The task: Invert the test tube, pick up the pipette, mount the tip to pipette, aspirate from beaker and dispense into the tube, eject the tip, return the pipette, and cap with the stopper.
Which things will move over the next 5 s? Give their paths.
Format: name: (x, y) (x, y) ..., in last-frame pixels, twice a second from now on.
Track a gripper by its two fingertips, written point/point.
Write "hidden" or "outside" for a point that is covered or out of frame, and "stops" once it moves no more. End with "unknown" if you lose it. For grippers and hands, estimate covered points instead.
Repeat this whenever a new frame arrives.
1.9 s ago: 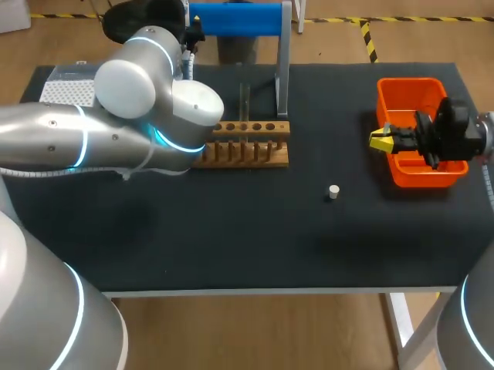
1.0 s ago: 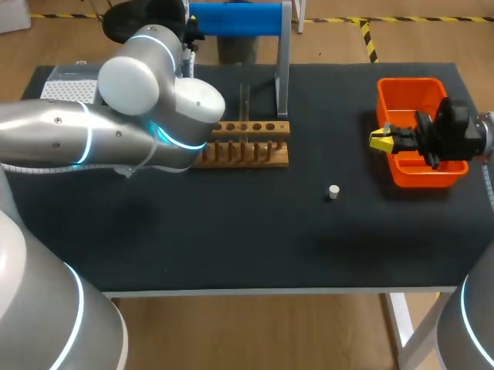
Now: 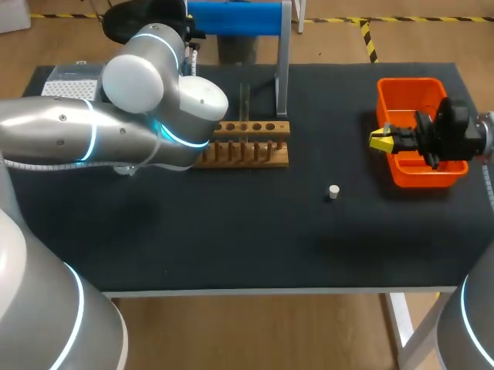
white and blue pipette: (184, 32) (184, 22) (183, 15) (179, 12) (175, 11) (186, 21) (202, 35) (223, 43) (243, 43) (247, 33) (252, 27)
robot's left gripper: (178, 16)/(187, 17) outside outside outside outside outside/(198, 4) (204, 11)/(208, 18) (229, 20)/(232, 28) (250, 20)/(253, 27) (256, 4)/(259, 13) outside/(267, 8)

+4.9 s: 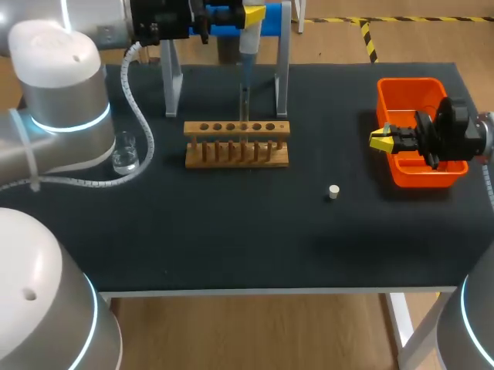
translucent blue pipette tip: (384, 137) (384, 137) (384, 137) (384, 137) (384, 137) (384, 137) (384, 137) (384, 137) (375, 135) (352, 131) (329, 126)
robot's right gripper: (368, 141)/(368, 139) (368, 141)/(368, 139) (368, 141)/(368, 139) (368, 141)/(368, 139) (368, 141)/(368, 139) (368, 141)/(368, 139) (368, 141)/(368, 139) (368, 141)/(368, 139) (368, 141)/(368, 139) (344, 140)/(344, 138) (314, 130)/(313, 128)

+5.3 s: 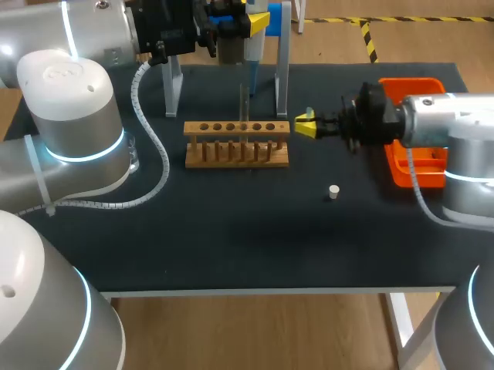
translucent blue pipette tip: (308, 122) (294, 122) (288, 123) (287, 125) (280, 125) (270, 125) (263, 125) (261, 123) (258, 122) (257, 120) (257, 118)
robot's right gripper: (293, 126)/(293, 124) (274, 125)/(274, 123) (273, 128)/(273, 126) (272, 129)/(271, 127) (267, 129)/(267, 127) (254, 130)/(254, 128) (248, 130)/(247, 128) (243, 131)/(243, 129) (242, 128)/(242, 126) (242, 124)/(242, 123) (242, 122)/(242, 120)

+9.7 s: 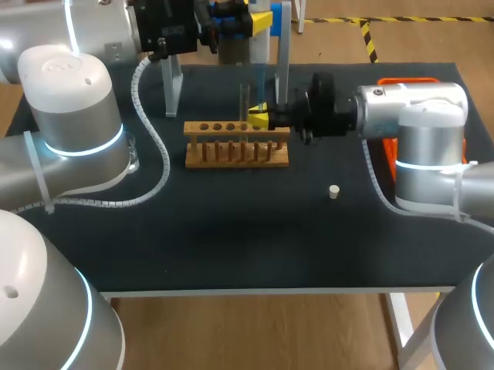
white and blue pipette: (260, 34) (259, 29) (260, 22) (260, 25) (259, 28) (259, 29) (259, 29) (250, 28) (209, 32) (158, 41) (118, 49)
translucent blue pipette tip: (260, 113) (259, 107) (257, 98) (256, 101) (255, 103) (255, 105) (255, 105) (248, 103) (210, 107) (168, 115) (134, 121)
robot's left gripper: (268, 7)/(272, 15) (268, 3)/(272, 10) outside/(272, 4) (268, 7)/(272, 14) (268, 7)/(272, 15) (268, 7)/(272, 15) (268, 7)/(272, 15) (263, 6)/(268, 14) (217, 11)/(222, 18) (162, 24)/(167, 31) (121, 35)/(126, 42)
robot's right gripper: (245, 118)/(245, 116) (243, 111)/(243, 110) (242, 100)/(242, 98) (245, 99)/(244, 87) (278, 133)/(269, 99) (331, 144)/(318, 108) stops

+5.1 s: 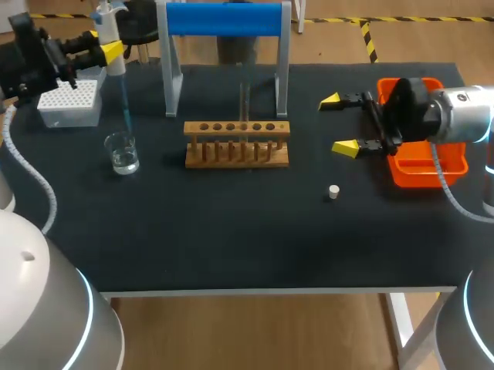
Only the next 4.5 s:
white and blue pipette: (110, 50) (100, 51) stops
translucent blue pipette tip: (128, 123) (117, 123) stops
robot's left gripper: (116, 36)/(121, 43) (104, 38)/(109, 45) stops
robot's right gripper: (330, 144)/(317, 108) (331, 144)/(317, 108) (331, 144)/(317, 108) (324, 145)/(312, 110) (271, 161)/(263, 123) (218, 171)/(221, 135) (191, 175)/(202, 141) (176, 172)/(189, 140) (162, 169)/(177, 138) (161, 169)/(176, 138)

